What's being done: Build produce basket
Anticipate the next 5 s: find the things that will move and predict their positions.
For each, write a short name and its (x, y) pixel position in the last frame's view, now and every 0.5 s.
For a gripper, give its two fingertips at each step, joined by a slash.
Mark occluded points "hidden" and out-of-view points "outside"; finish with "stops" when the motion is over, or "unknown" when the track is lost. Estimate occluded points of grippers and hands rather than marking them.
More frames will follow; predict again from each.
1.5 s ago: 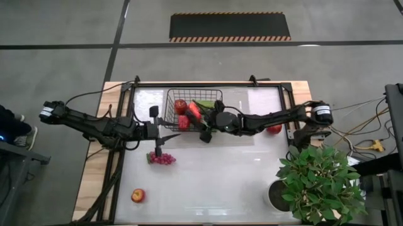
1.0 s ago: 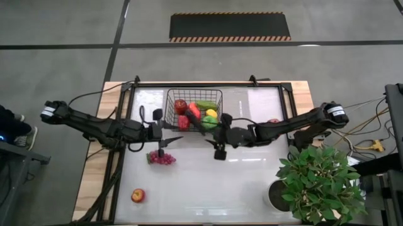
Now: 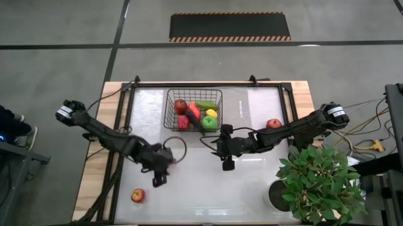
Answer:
red-yellow apple: (138, 195) (138, 195) (138, 195) (138, 195) (138, 195) (139, 196) (160, 167) (182, 138) (195, 106) (194, 101) (193, 100)
robot's left gripper: (168, 168)/(169, 174) (143, 196)/(144, 203) (133, 195)/(134, 206) (136, 185)/(135, 202) (139, 189)/(137, 204) (140, 192)/(138, 204) (164, 176)/(163, 188) (182, 133)/(180, 144) (194, 103)/(193, 113) (194, 95)/(195, 105) (192, 94)/(193, 104)
robot's right gripper: (211, 152)/(211, 144) (212, 153)/(212, 144) (211, 155)/(211, 147) (212, 155)/(211, 147) (212, 155)/(211, 147) (212, 155)/(211, 147) (218, 155)/(217, 147) (223, 154)/(222, 146) stops

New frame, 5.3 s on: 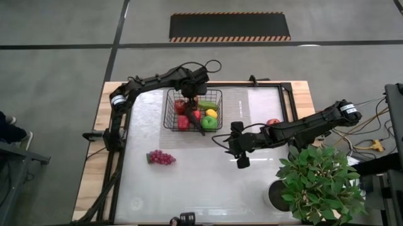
robot's left gripper: (192, 93)/(193, 104) (191, 94)/(191, 106) (196, 102)/(197, 116) (190, 107)/(192, 123) (183, 104)/(186, 120) (177, 99)/(181, 114) stops
robot's right gripper: (225, 151)/(223, 143) (223, 142)/(224, 133) (222, 128)/(226, 121) (246, 117)/(252, 113) (257, 117)/(269, 114) (265, 122)/(278, 120) (267, 125)/(280, 124) (267, 127)/(280, 126) (266, 128)/(280, 127) (264, 124)/(276, 122) (244, 113)/(255, 108)

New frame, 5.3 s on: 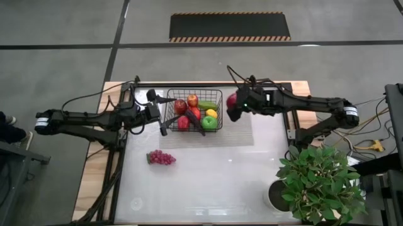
red pomegranate: (234, 101) (209, 102) hidden hidden hidden hidden hidden (204, 108) stops
robot's left gripper: (177, 100)/(182, 115) (177, 100)/(182, 115) (177, 100)/(182, 115) (177, 100)/(182, 115) (177, 100)/(182, 115) (177, 100)/(182, 115) (178, 103)/(182, 118) (181, 124)/(180, 141) (181, 150)/(177, 165) (148, 153)/(148, 165) (158, 156)/(157, 167)
robot's right gripper: (231, 105)/(241, 98) (207, 106)/(213, 95) (199, 111)/(203, 100) (201, 113)/(205, 101) (201, 114)/(205, 101) (203, 112)/(207, 98) (209, 121)/(213, 107) (210, 147)/(211, 132) (209, 156)/(207, 141) stops

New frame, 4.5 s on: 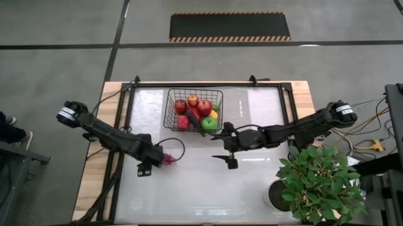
purple grape bunch: (161, 158) (161, 158) (162, 159) (162, 160) (163, 161) (164, 162) (179, 143) (186, 127) (184, 116) (183, 118) (183, 122)
robot's left gripper: (148, 153)/(148, 165) (158, 156)/(157, 167) (156, 154)/(156, 166) (156, 155)/(156, 163) (156, 158)/(156, 161) (159, 159)/(158, 161) (173, 139)/(173, 141) (180, 115)/(181, 118) (179, 113)/(179, 115) (173, 114)/(174, 116) (173, 111)/(175, 118)

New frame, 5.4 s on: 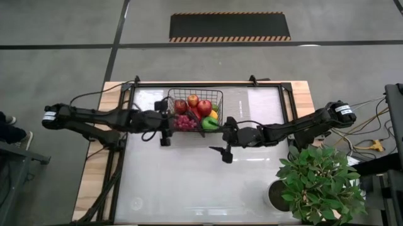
dark purple eggplant: (196, 122) (196, 122) (197, 122) (197, 122) (197, 122) (197, 122) (198, 120) (198, 115) (198, 113) (199, 112) (196, 114)
robot's left gripper: (180, 118)/(181, 126) (178, 114)/(180, 123) (170, 113)/(172, 122) (169, 112)/(171, 121) (169, 113)/(171, 122) (169, 113)/(171, 122) (170, 113)/(172, 122) (170, 113)/(172, 122) (170, 113)/(172, 122) (173, 121)/(174, 130) (176, 141)/(176, 141)
robot's right gripper: (209, 146)/(211, 132) (198, 134)/(202, 121) (189, 119)/(194, 108) (184, 115)/(192, 107) (187, 114)/(195, 105) (188, 113)/(193, 108) (188, 111)/(191, 108) (185, 108)/(187, 104) (185, 110)/(187, 105) (188, 109)/(192, 100) (200, 115)/(202, 109)

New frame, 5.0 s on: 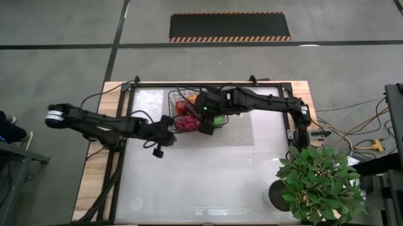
robot's left gripper: (176, 141)/(176, 141) (174, 127)/(174, 127) (175, 137)/(175, 137) (174, 127)/(174, 127) (173, 139)/(173, 139) (169, 136)/(169, 136) (169, 134)/(169, 134) (164, 132)/(164, 132) (157, 131)/(157, 131) (160, 132)/(160, 132) (162, 134)/(162, 134)
robot's right gripper: (200, 115)/(202, 109) (202, 124)/(203, 119) (202, 125)/(203, 120) (203, 125)/(203, 120) (199, 132)/(199, 128) (228, 119)/(228, 116) (250, 120)/(251, 118) (264, 121)/(264, 120) (259, 131)/(259, 130) (257, 135)/(257, 134) (256, 135)/(256, 134)

